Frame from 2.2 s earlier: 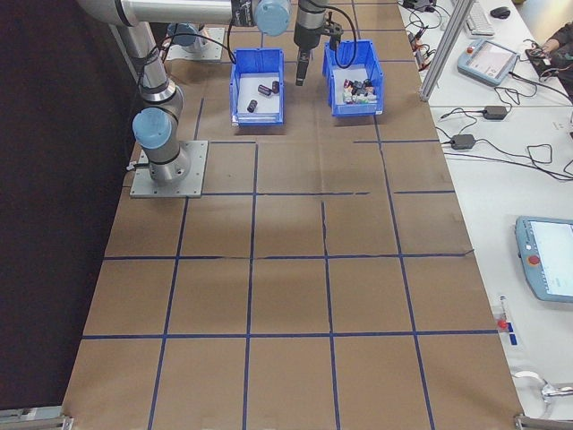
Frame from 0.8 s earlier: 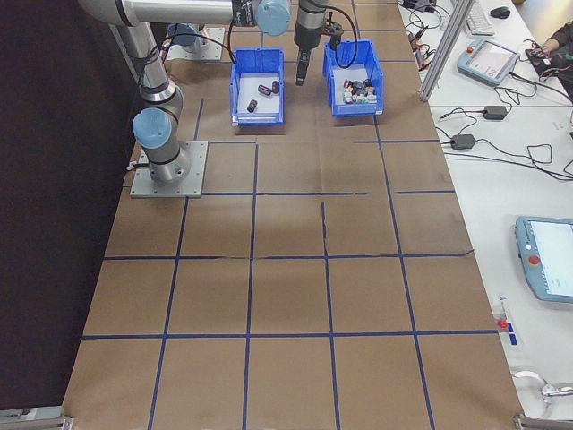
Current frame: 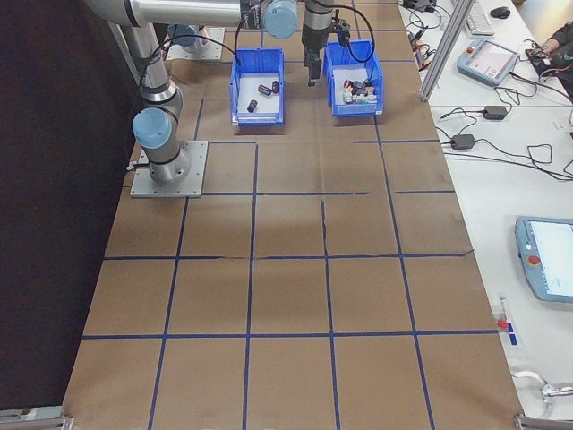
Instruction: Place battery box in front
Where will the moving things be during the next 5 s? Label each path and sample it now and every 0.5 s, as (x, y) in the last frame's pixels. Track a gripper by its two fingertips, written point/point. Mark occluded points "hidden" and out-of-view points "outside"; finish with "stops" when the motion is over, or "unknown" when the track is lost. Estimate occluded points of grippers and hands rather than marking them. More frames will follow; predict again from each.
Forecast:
blue bin with dark batteries: (257, 87) (257, 87) (257, 87) (257, 87) (257, 87) (257, 87) (257, 87) (257, 87) (257, 87) (260, 79) (265, 67)
robot's left gripper: outside/(288, 8) (267, 6)/(279, 15) (248, 19)/(266, 26) (224, 38)/(245, 44) (216, 57)/(237, 59) (219, 66)/(240, 66) (221, 68)/(242, 68) (227, 76)/(242, 77) (235, 83)/(235, 83) (238, 76)/(238, 76) (246, 53)/(246, 53)
robot's right gripper: (307, 68)/(311, 86) (314, 67)/(322, 85) (326, 59)/(346, 72) (336, 47)/(360, 53) (332, 36)/(356, 38) (321, 40)/(343, 41) (317, 54)/(339, 55) (318, 65)/(339, 66) (322, 69)/(337, 70) (329, 69)/(335, 68) (335, 66)/(335, 66)

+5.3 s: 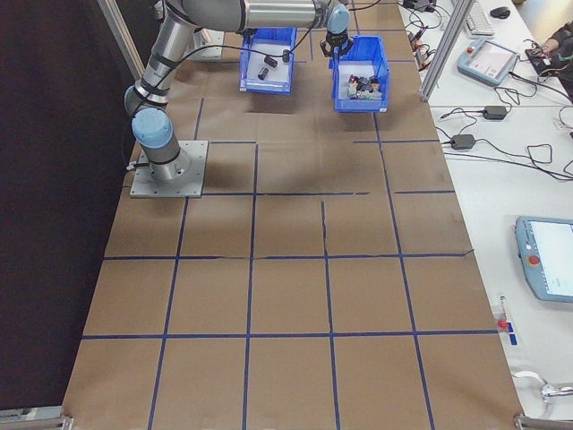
blue bin with dark batteries: (268, 59) (279, 51) (301, 51) (329, 54) (348, 60) (351, 70) (354, 80) stops
blue bin with colorful push buttons: (360, 74) (370, 78) (366, 96) (353, 125) (343, 142) (340, 142) (336, 142) (321, 139) (304, 135) (289, 124) (278, 112)
robot's left gripper: (252, 42)/(252, 42) (262, 34)/(262, 34) (284, 30)/(284, 30) (312, 38)/(312, 38) (328, 57)/(328, 57) (332, 70)/(335, 69) (325, 71)/(343, 68) (322, 61)/(341, 58) (304, 32)/(326, 33) (289, 5)/(303, 13) outside
robot's right gripper: (339, 62)/(339, 62) (346, 63)/(346, 63) (339, 86)/(339, 86) (320, 115)/(320, 115) (311, 132)/(311, 132) (308, 136)/(308, 136) (304, 133)/(304, 133) (296, 130)/(296, 130) (276, 127)/(276, 127) (262, 112)/(262, 112) (253, 100)/(253, 100)

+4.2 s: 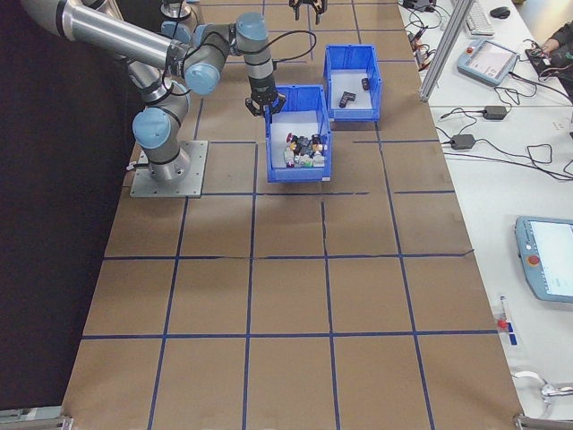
blue bin with colorful push buttons: (298, 133) (283, 119) (275, 109) (275, 103) (276, 98) (276, 95) (274, 97) stops
robot's left gripper: (298, 20)/(317, 24) outside/(297, 7) outside outside outside outside stops
robot's right gripper: (270, 122)/(270, 122) (258, 108)/(258, 108) (251, 97)/(251, 97) (250, 89)/(250, 89) (253, 84)/(253, 84) (252, 87)/(255, 87) (248, 87)/(255, 87) (240, 84)/(261, 83) (243, 76)/(265, 75) (267, 71)/(287, 76) (291, 65)/(301, 79)

